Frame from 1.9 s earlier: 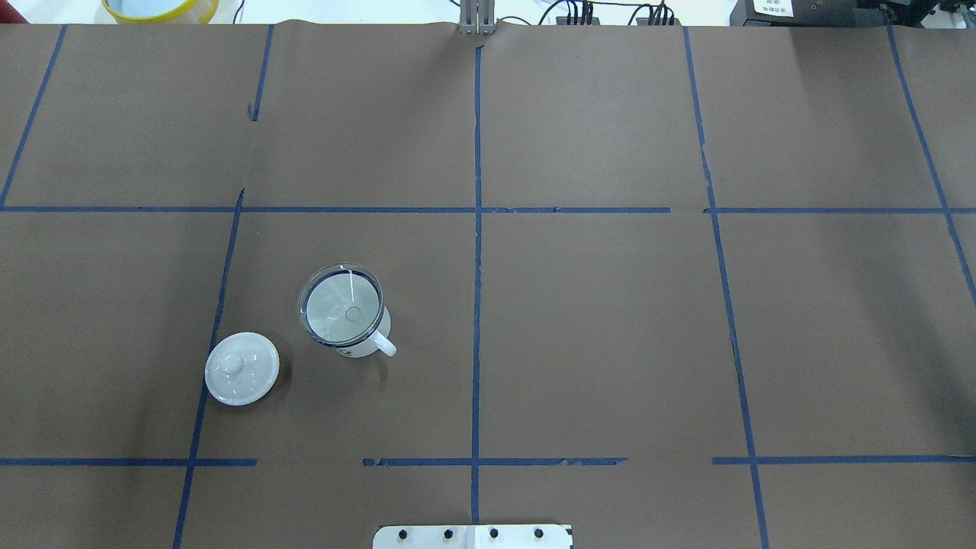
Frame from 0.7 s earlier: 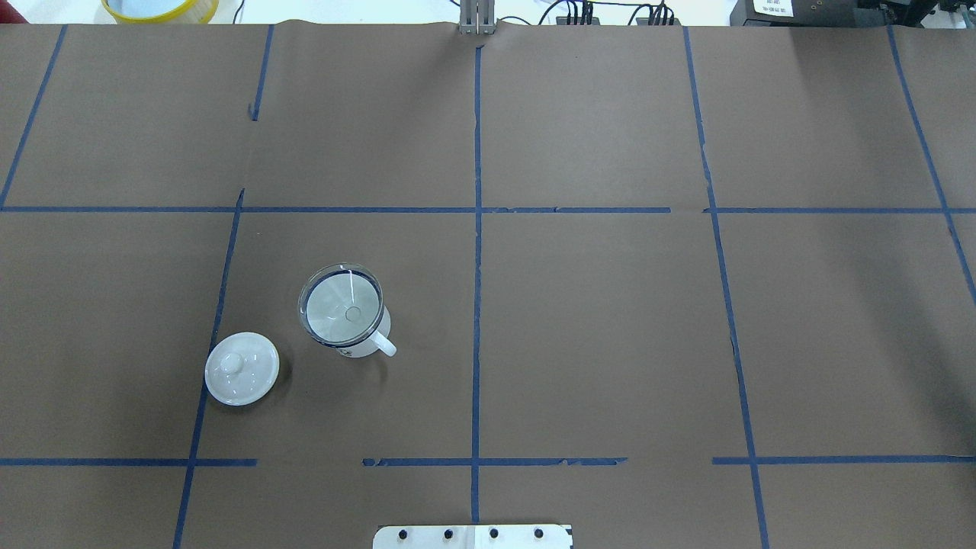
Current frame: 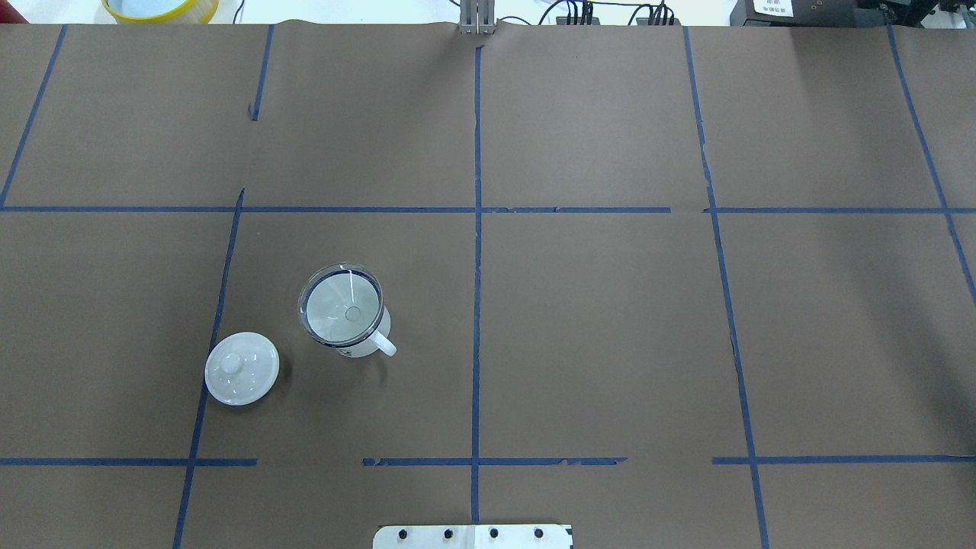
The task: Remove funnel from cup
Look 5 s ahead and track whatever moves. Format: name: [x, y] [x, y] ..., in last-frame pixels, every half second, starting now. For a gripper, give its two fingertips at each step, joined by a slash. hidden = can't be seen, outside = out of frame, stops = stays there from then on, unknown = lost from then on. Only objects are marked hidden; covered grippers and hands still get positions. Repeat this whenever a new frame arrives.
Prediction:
clear glass funnel: [342, 307] [342, 307] [342, 307] [342, 307] [342, 307] [342, 307] [342, 304] [326, 282] [325, 242] [335, 189] [345, 136]
robot's left gripper: outside outside [129, 135]/[193, 137] [284, 219]/[351, 210] [335, 282]/[399, 277] [353, 295]/[406, 292] [378, 297]/[389, 296] [377, 287]/[379, 287] [338, 220]/[340, 220] [359, 126]/[361, 124] [356, 86]/[357, 84]

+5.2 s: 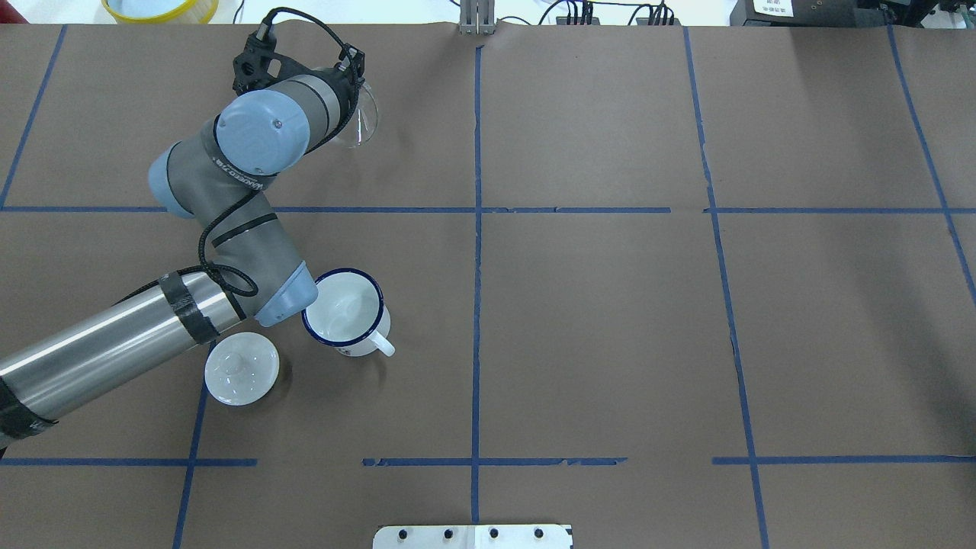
robot's left gripper: [357, 83]/[358, 81] [354, 84]/[355, 82] [348, 93]/[358, 73] [333, 100]/[359, 68] [277, 142]/[331, 116] [173, 209]/[238, 202] [168, 288]/[232, 288] [188, 341]/[248, 344] [201, 354]/[253, 358] [211, 358]/[256, 362] [214, 358]/[255, 362]

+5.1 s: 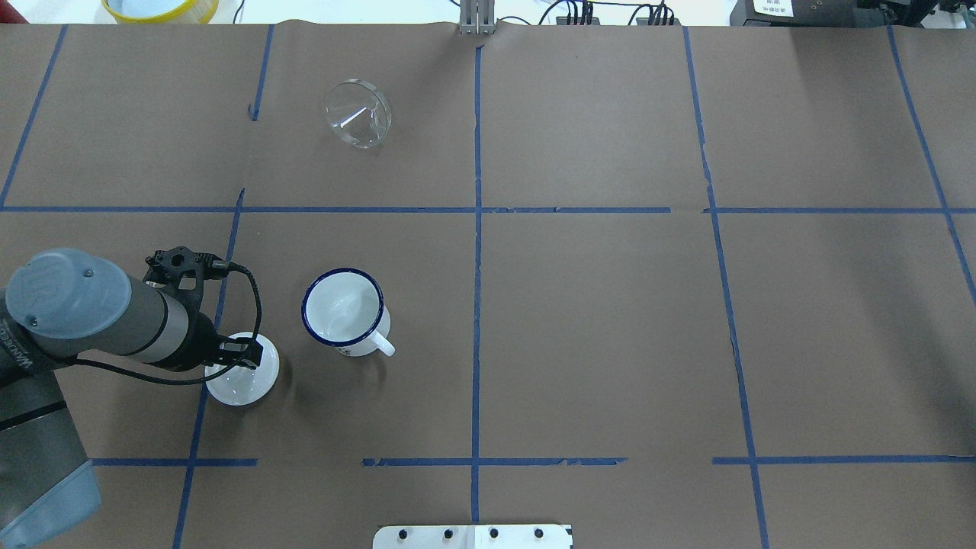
white lid with knob: [242, 369] [245, 368] [244, 361] [236, 338] [246, 306] [311, 287] [333, 300] [338, 307] stops
robot's left gripper: [214, 358]/[254, 362] [222, 358]/[255, 361] [228, 355]/[249, 357] [203, 326]/[227, 327] [226, 292]/[253, 293] [290, 276]/[316, 275] [314, 288]/[339, 287] [319, 297]/[344, 296] stops

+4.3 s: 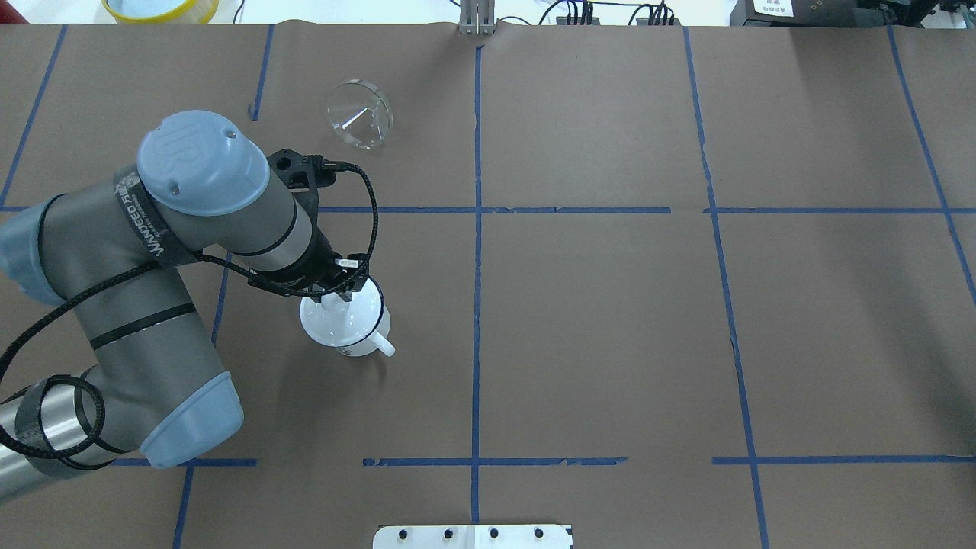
robot's left gripper: [322, 296]/[347, 295] [325, 295]/[349, 294] [326, 294]/[350, 293] [303, 287]/[363, 286] [212, 212]/[276, 224] [6, 182]/[66, 199] outside outside outside stops

